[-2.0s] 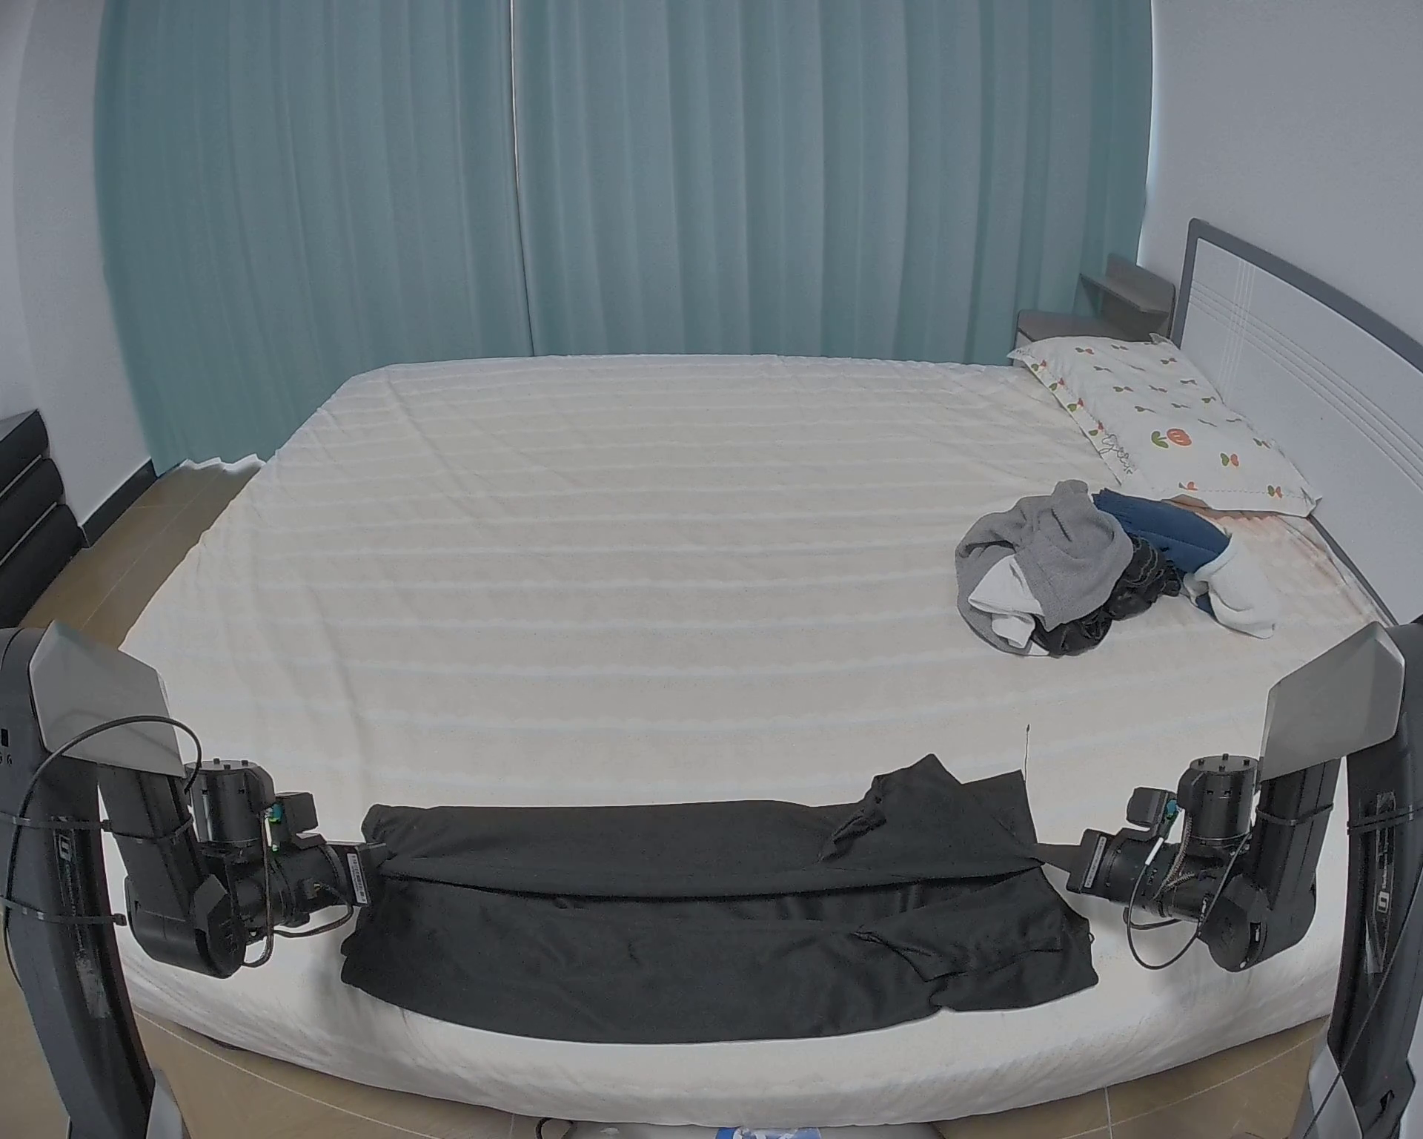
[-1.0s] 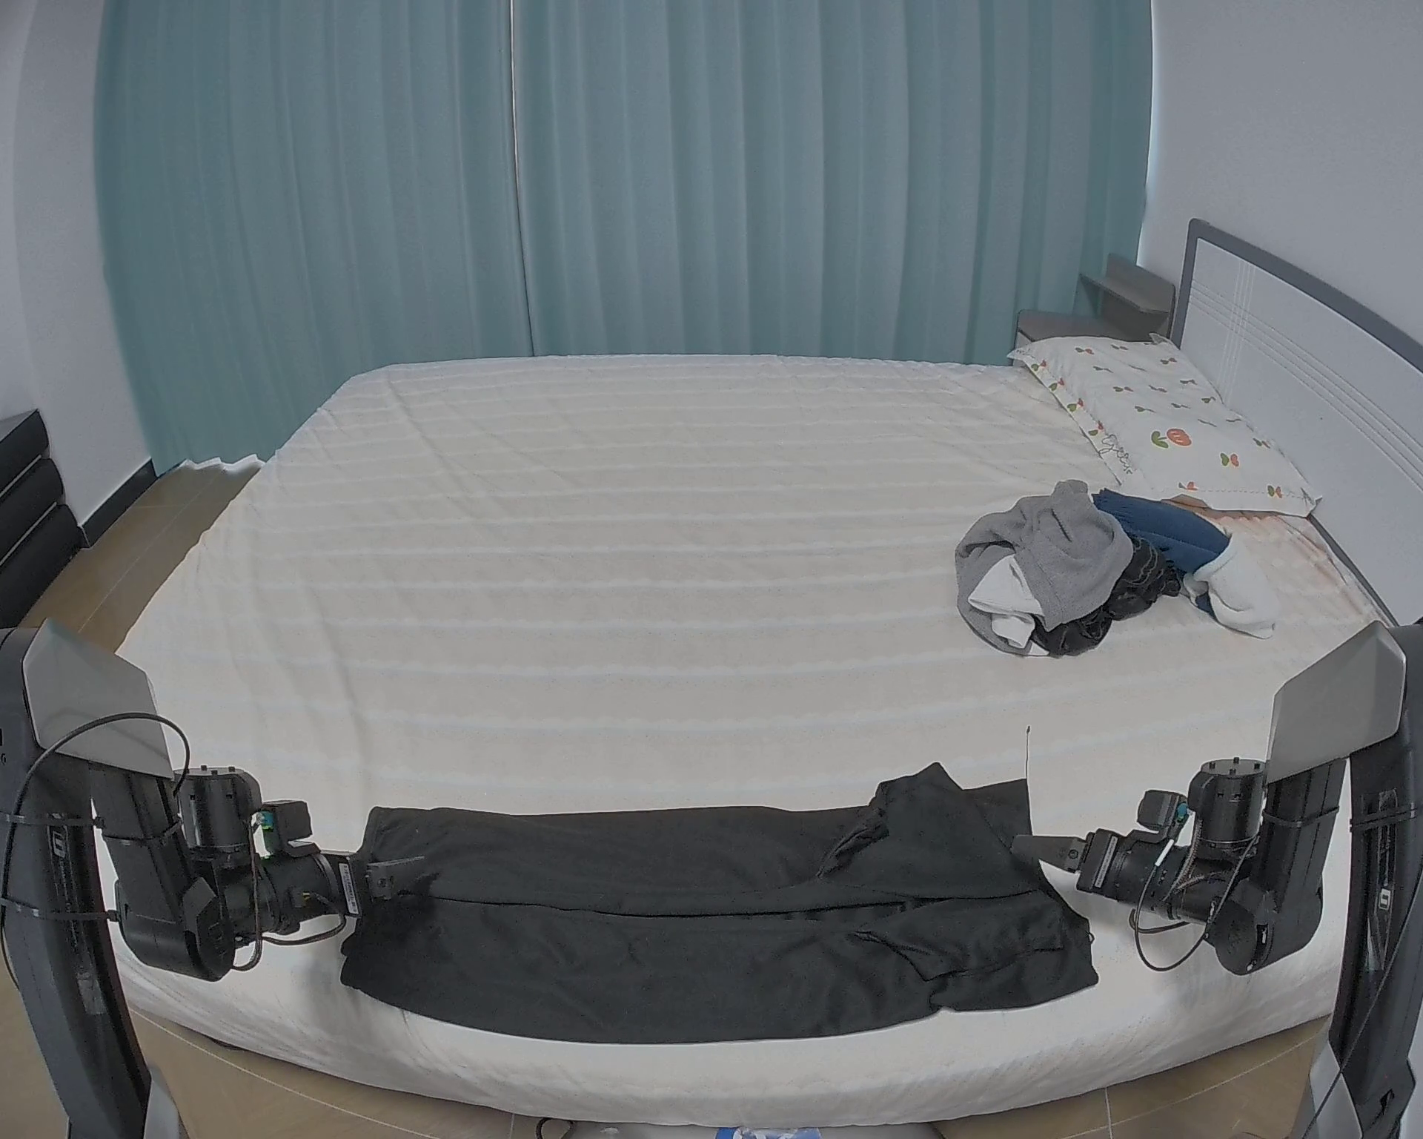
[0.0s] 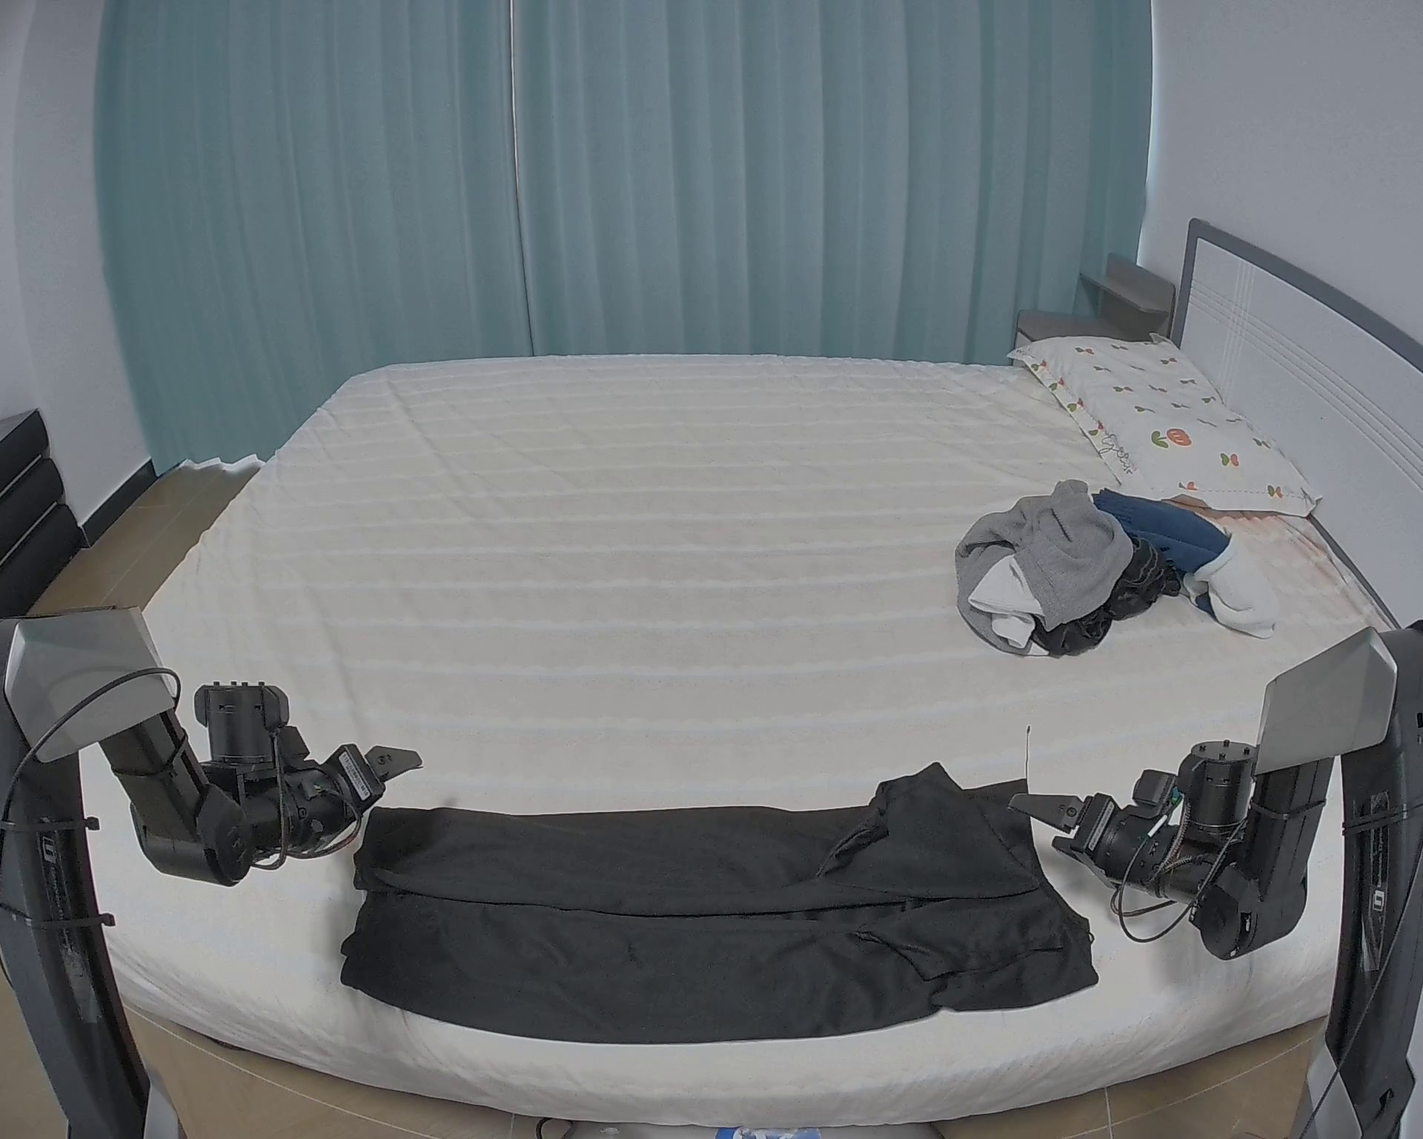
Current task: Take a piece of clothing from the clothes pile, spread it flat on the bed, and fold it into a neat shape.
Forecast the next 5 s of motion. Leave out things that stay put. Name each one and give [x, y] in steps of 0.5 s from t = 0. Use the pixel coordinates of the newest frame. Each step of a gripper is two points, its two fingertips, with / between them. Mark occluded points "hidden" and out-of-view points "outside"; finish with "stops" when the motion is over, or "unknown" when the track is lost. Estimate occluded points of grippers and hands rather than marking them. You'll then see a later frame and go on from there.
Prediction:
robot's left gripper: [362, 809]/[419, 759] [377, 818]/[436, 771] [389, 808]/[393, 806] [371, 789]/[375, 786] [365, 783]/[368, 780] [366, 788]/[370, 785] [366, 789]/[370, 786] [368, 790]/[371, 788] [358, 807]/[392, 781] [353, 805]/[402, 746] [355, 804]/[403, 744]
robot's right gripper: [1018, 792]/[1058, 832] [1016, 790]/[1056, 829] [1016, 790]/[1057, 830] [1011, 772]/[1055, 812] [1001, 758]/[1045, 801] [986, 757]/[1031, 799] [985, 758]/[1017, 788] [1010, 757]/[1013, 759] [999, 733]/[1040, 775] [975, 710]/[1022, 753] [932, 766]/[989, 794]

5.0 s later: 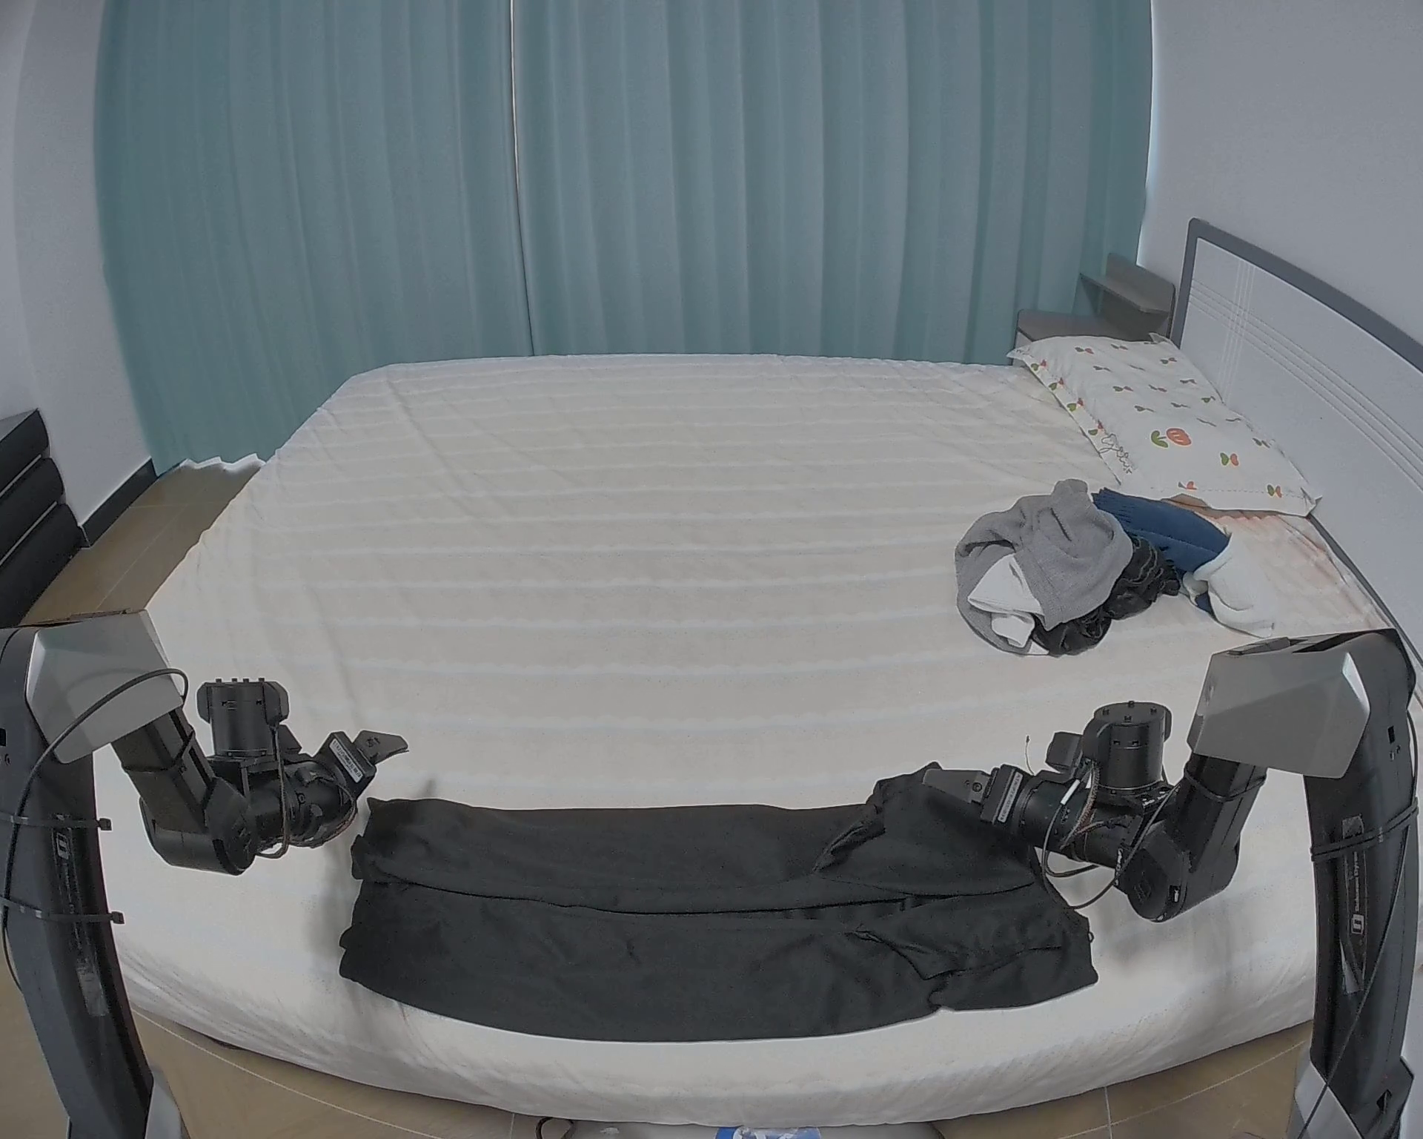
robot's right gripper: [932, 766]/[989, 794] [933, 788]/[990, 808] [976, 801]/[979, 802] [1005, 820]/[1008, 821] [1010, 844]/[1013, 845] [985, 794]/[1040, 809] [893, 808]/[960, 830] [829, 827]/[904, 844] [811, 732]/[873, 768] [817, 766]/[882, 802] [815, 711]/[872, 748]

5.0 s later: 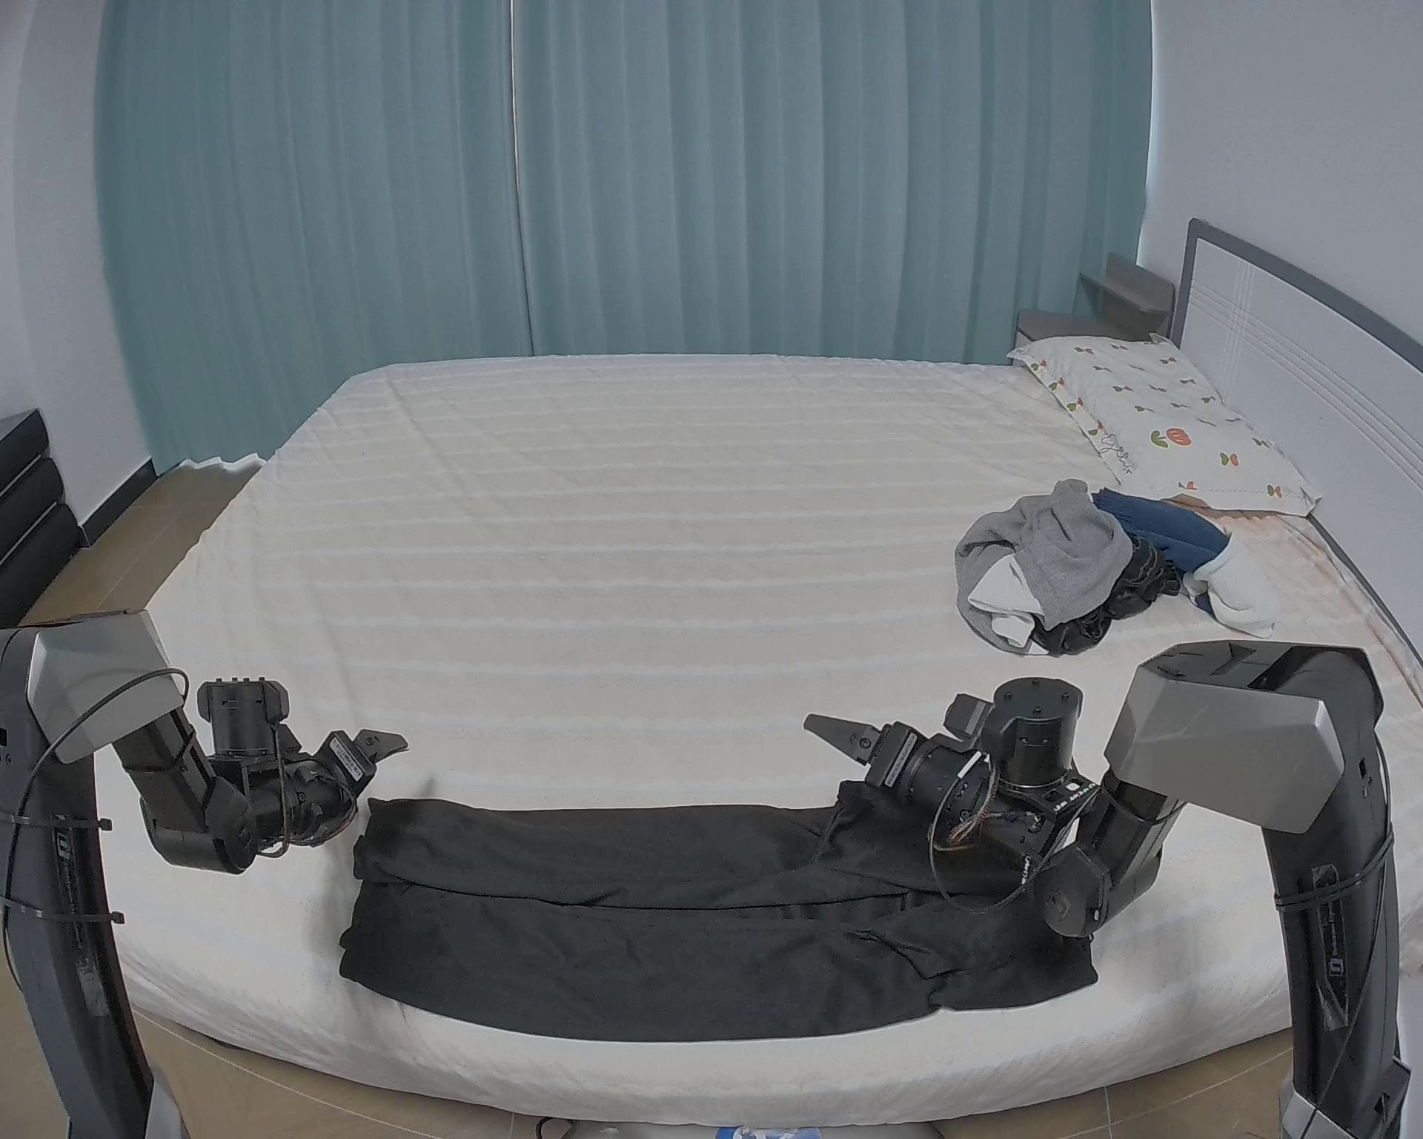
black trousers: [723, 912] [723, 912] [723, 912] [723, 912] [723, 912] [723, 912] [723, 912] [722, 903] [721, 892] [720, 881] [720, 879]
robot's left gripper: [355, 803]/[403, 742] [355, 803]/[403, 742] [355, 803]/[402, 743] [355, 803]/[402, 743] [355, 803]/[402, 743] [355, 803]/[402, 742] [355, 803]/[402, 742] [344, 783]/[389, 718] [336, 806]/[378, 732] [351, 868]/[388, 785] [355, 874]/[392, 794]
robot's right gripper: [815, 711]/[872, 748] [883, 717]/[941, 758] [897, 737]/[950, 780] [913, 749]/[963, 792] [933, 740]/[980, 786] [840, 726]/[894, 767] [796, 755]/[852, 794] [881, 737]/[935, 788] [955, 824]/[1009, 884] [957, 876]/[1011, 936] [960, 858]/[1011, 919]

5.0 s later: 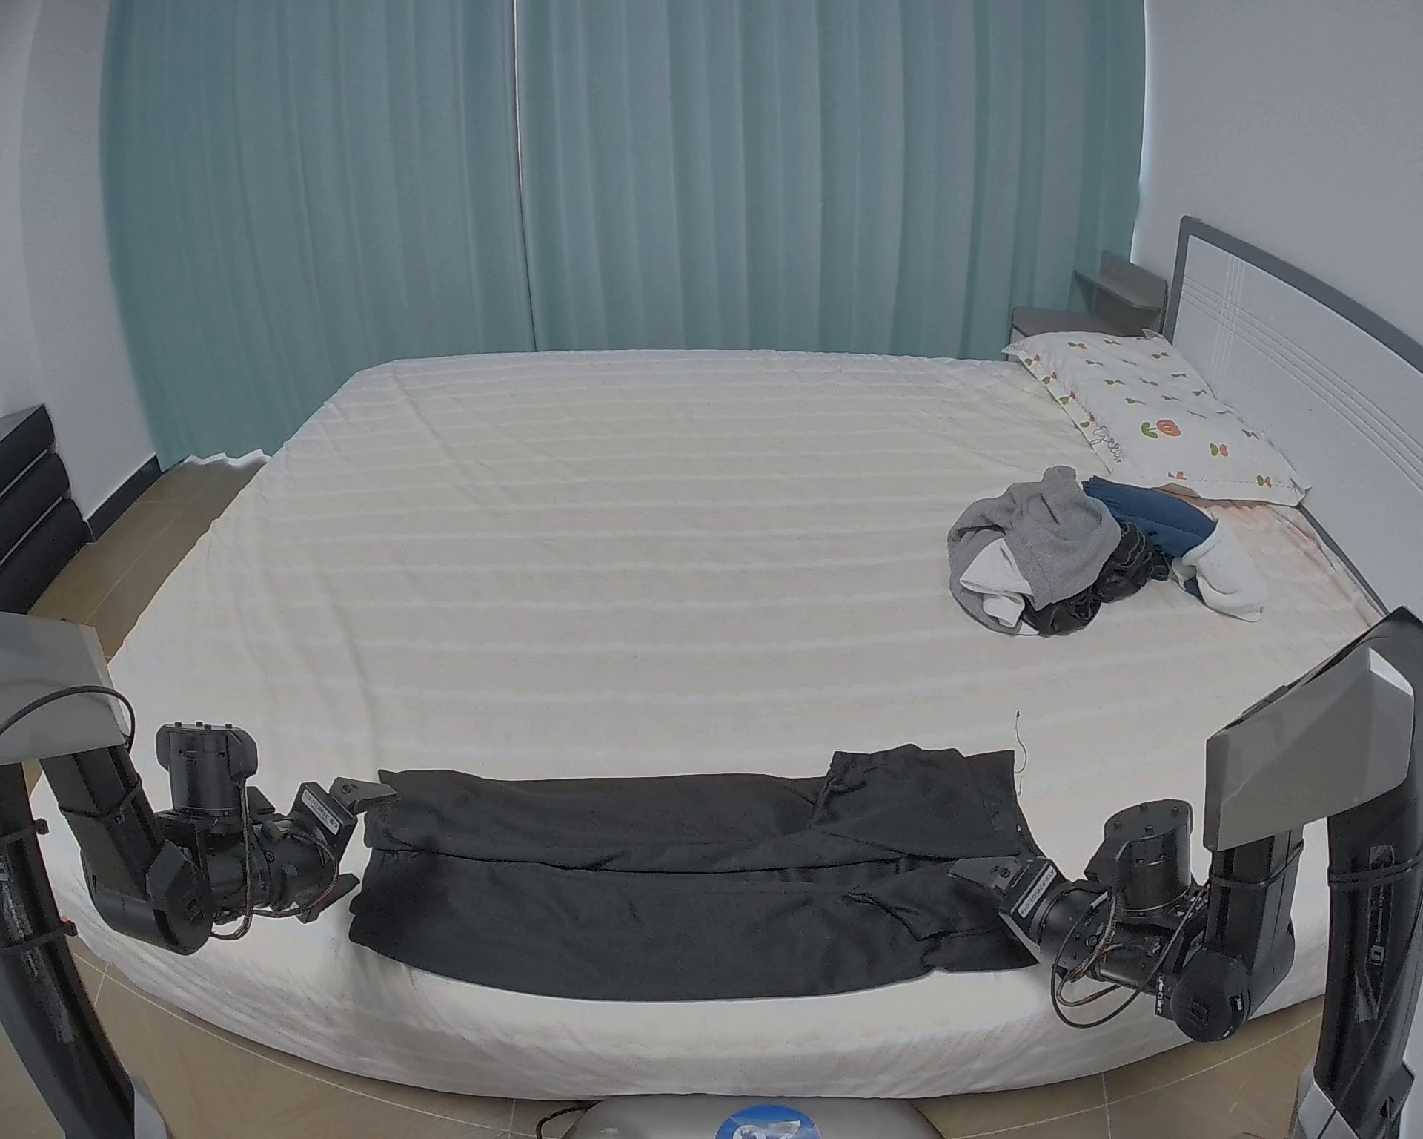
robot's left gripper: [355, 874]/[392, 794] [357, 877]/[395, 797] [358, 878]/[395, 798] [358, 878]/[395, 798] [358, 879]/[395, 799] [355, 887]/[409, 823] [350, 922]/[409, 865] [356, 914]/[388, 887] [347, 934]/[351, 932] [315, 942]/[381, 908] [317, 868]/[369, 803]
robot's right gripper: [960, 858]/[1011, 919] [953, 869]/[1006, 928] [982, 893]/[985, 896] [985, 894]/[991, 900] [976, 851]/[1028, 912] [1054, 775]/[1086, 847] [1057, 805]/[1087, 876] [1052, 817]/[1083, 887] [1048, 821]/[1080, 890] [1052, 817]/[1081, 888] [1069, 797]/[1094, 870]

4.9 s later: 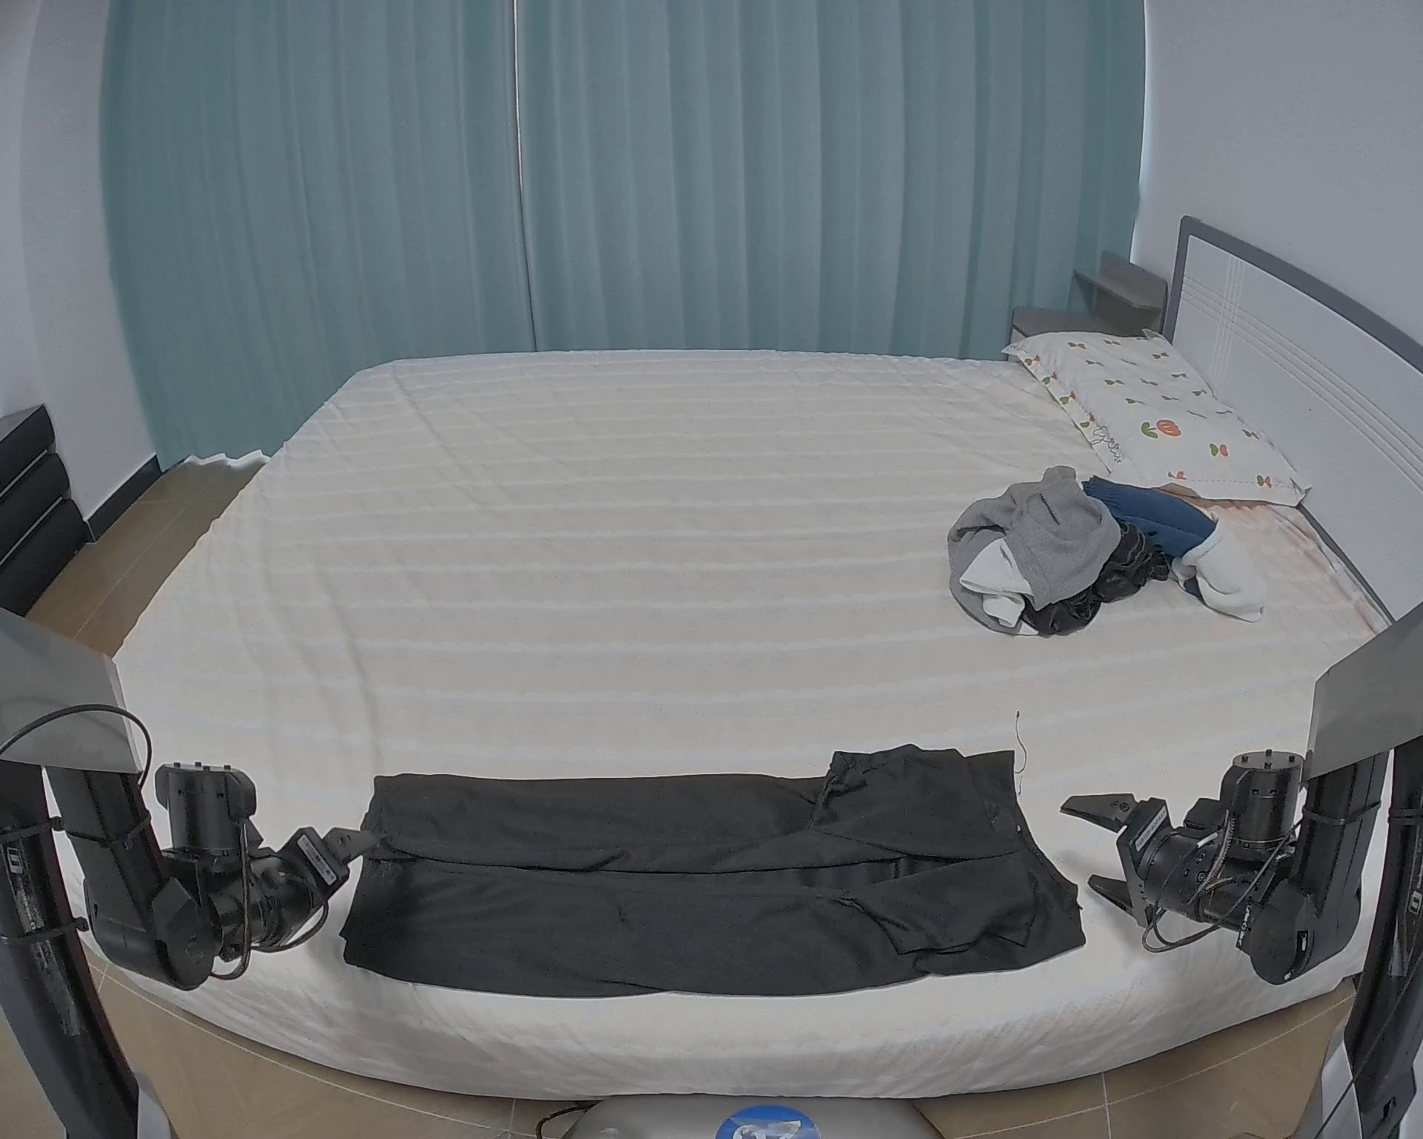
robot's left gripper: [314, 896]/[371, 836] [335, 790]/[385, 726] [362, 783]/[414, 723] [374, 796]/[420, 749] [374, 761]/[377, 758] [375, 761]/[378, 757] [352, 786]/[397, 722] [359, 819]/[420, 778] [365, 837]/[434, 806] [371, 851]/[441, 822] [391, 847]/[429, 833]
robot's right gripper: [1070, 797]/[1094, 870] [1057, 810]/[1085, 881] [1052, 816]/[1081, 886] stops

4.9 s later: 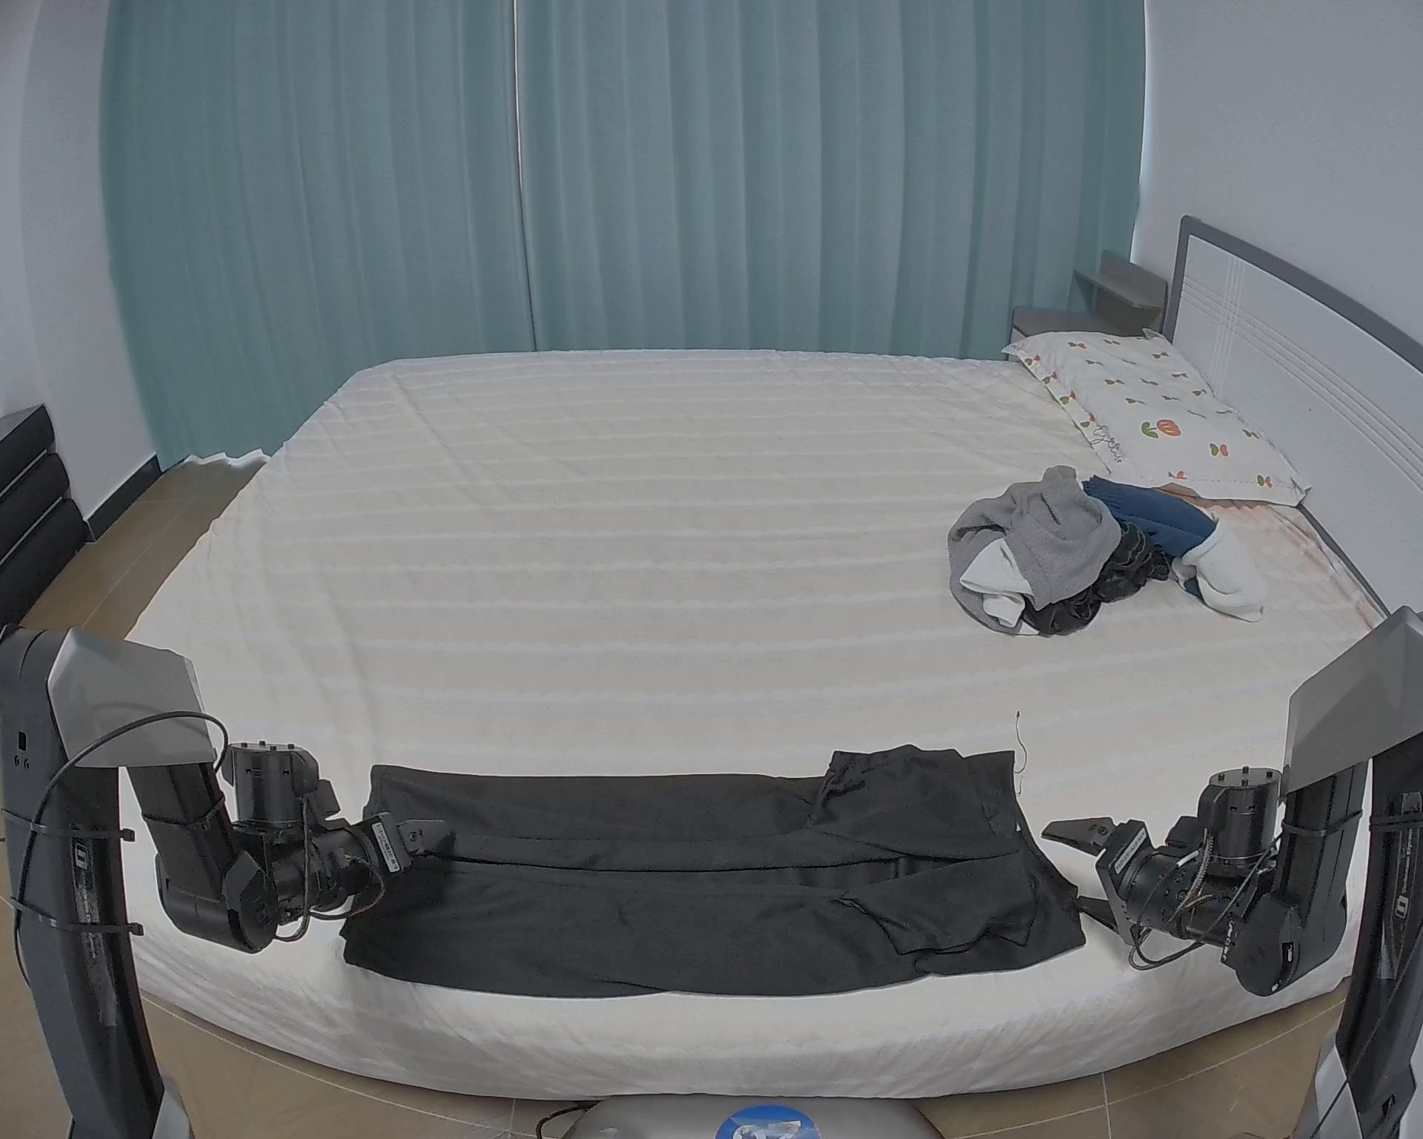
black trousers: [714, 874] [713, 874] [710, 875] [698, 876] [677, 873] [656, 870] [639, 855] [648, 840] [612, 841] [566, 847] [511, 850]
robot's left gripper: [378, 852]/[444, 827] [406, 836]/[410, 834] [389, 825]/[393, 823] [356, 806]/[360, 803] [307, 778]/[311, 775] [306, 768]/[309, 764] [313, 770]/[316, 767] [340, 760]/[343, 756] [363, 743]/[366, 738] [431, 749]/[436, 745] [518, 760]/[524, 756]

